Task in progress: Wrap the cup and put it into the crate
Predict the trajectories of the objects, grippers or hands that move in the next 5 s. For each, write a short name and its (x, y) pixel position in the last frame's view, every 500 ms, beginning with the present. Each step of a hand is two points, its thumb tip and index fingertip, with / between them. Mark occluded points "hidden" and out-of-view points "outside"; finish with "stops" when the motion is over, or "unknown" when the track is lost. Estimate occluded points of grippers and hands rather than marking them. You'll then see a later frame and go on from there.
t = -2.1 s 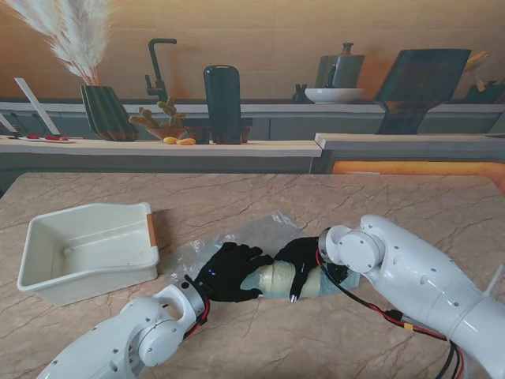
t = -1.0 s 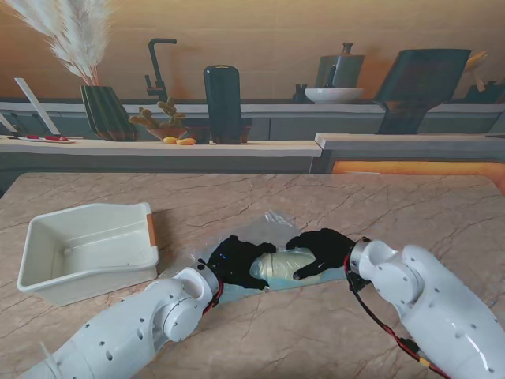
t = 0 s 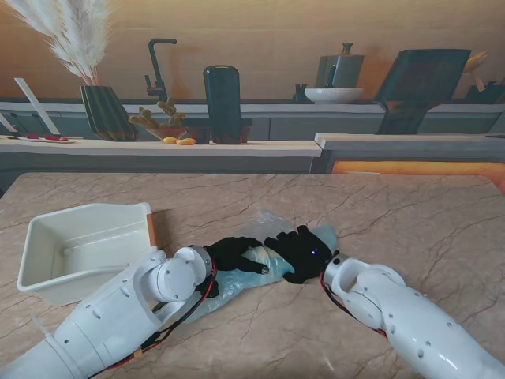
translucent blue plastic wrap: (255, 267) (254, 260) (261, 262) (262, 262) (261, 261) (256, 270) (255, 277) (252, 276) (251, 267) (254, 253) (264, 258)
left hand: (267, 271)/(262, 245) (253, 258)/(250, 233) (262, 294)/(270, 257) (262, 278)/(282, 253) (267, 267)/(280, 244) (269, 266)/(277, 245) (269, 270)/(271, 251) (263, 264)/(260, 247) (258, 264)/(257, 244) (270, 291)/(277, 252) (271, 287)/(285, 249)
right hand: (285, 277)/(265, 242) (283, 277)/(263, 240) (286, 284)/(268, 246) (289, 280)/(274, 245) (288, 270)/(279, 237) (290, 274)/(276, 237) (290, 284)/(279, 244) (289, 283)/(278, 244) (284, 277)/(273, 240) (283, 280)/(277, 244) (288, 278)/(279, 250)

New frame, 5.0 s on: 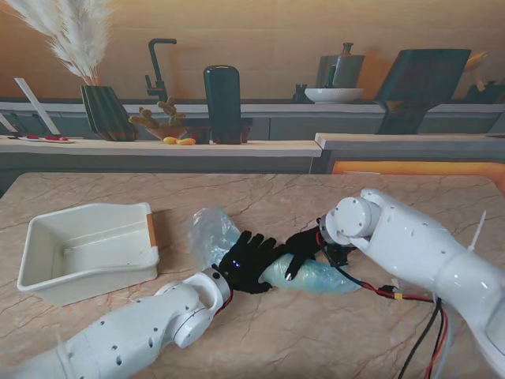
cream cup: (279, 269) (284, 266) (283, 275) (283, 275) (280, 274) (275, 273) (273, 273) (276, 273) (283, 275) (275, 264) (264, 249)
translucent blue plastic wrap: (264, 258) (265, 256) (267, 265) (267, 273) (262, 273) (256, 271) (253, 269) (255, 264) (264, 262) (255, 251) (240, 237)
left hand: (271, 287)/(285, 249) (275, 284)/(290, 245) (273, 295)/(284, 254) (270, 295)/(276, 255) (270, 290)/(272, 252) (270, 283)/(269, 249) (271, 282)/(269, 247) (271, 290)/(273, 248) (274, 293)/(282, 253) (267, 284)/(278, 242) (256, 270)/(269, 227)
right hand: (288, 278)/(279, 250) (287, 270)/(286, 246) (288, 266)/(285, 240) (291, 290)/(279, 253) (289, 295)/(276, 255) (286, 296)/(273, 254) (286, 293)/(271, 255) (288, 285)/(268, 259) (292, 280)/(278, 258) (299, 276)/(292, 253) (308, 271)/(309, 248)

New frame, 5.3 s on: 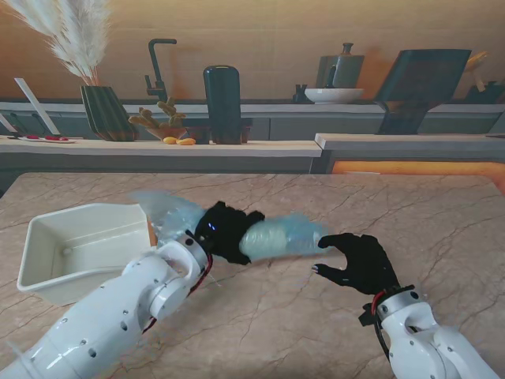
cream cup: (256, 239) (200, 186) (147, 191) (131, 206) (124, 220) (120, 232) (122, 243) (125, 247) (128, 249) (131, 251) (132, 252)
translucent blue plastic wrap: (231, 228) (163, 175) (102, 191) (88, 211) (84, 227) (81, 242) (76, 247) (79, 248) (83, 248) (88, 249) (89, 250)
white plastic crate: (90, 252) (90, 252) (90, 252) (90, 252) (91, 251) (92, 251) (93, 250) (95, 251) (98, 252) (100, 253) (101, 255)
left hand: (249, 262)/(264, 217) (193, 213)/(203, 158) (144, 220)/(144, 166) (133, 234)/(127, 184) (130, 245)/(120, 200) (129, 255)/(115, 215) (131, 262)/(116, 226) (133, 264)/(119, 232) (135, 265)/(121, 236) (137, 267)/(124, 239) (140, 268)/(124, 242)

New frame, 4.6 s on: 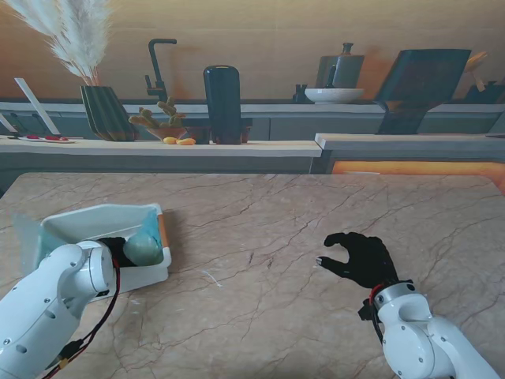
left hand: (137, 267)/(125, 240) (140, 268)/(124, 242) (144, 267)/(123, 242) (144, 265)/(125, 239) (143, 265)/(128, 239) (143, 264)/(129, 239) (155, 256)/(143, 228) (167, 249)/(158, 217) (187, 252)/(183, 218) (206, 260)/(206, 224) (213, 270)/(215, 231)
right hand: (317, 261)/(325, 244) (318, 261)/(326, 244) (319, 261)/(327, 244) (319, 261)/(327, 244) (319, 261)/(327, 244) (319, 261)/(327, 244) (317, 262)/(324, 245) (315, 263)/(322, 246) (309, 264)/(313, 242) (299, 266)/(297, 234) (292, 270)/(287, 232)

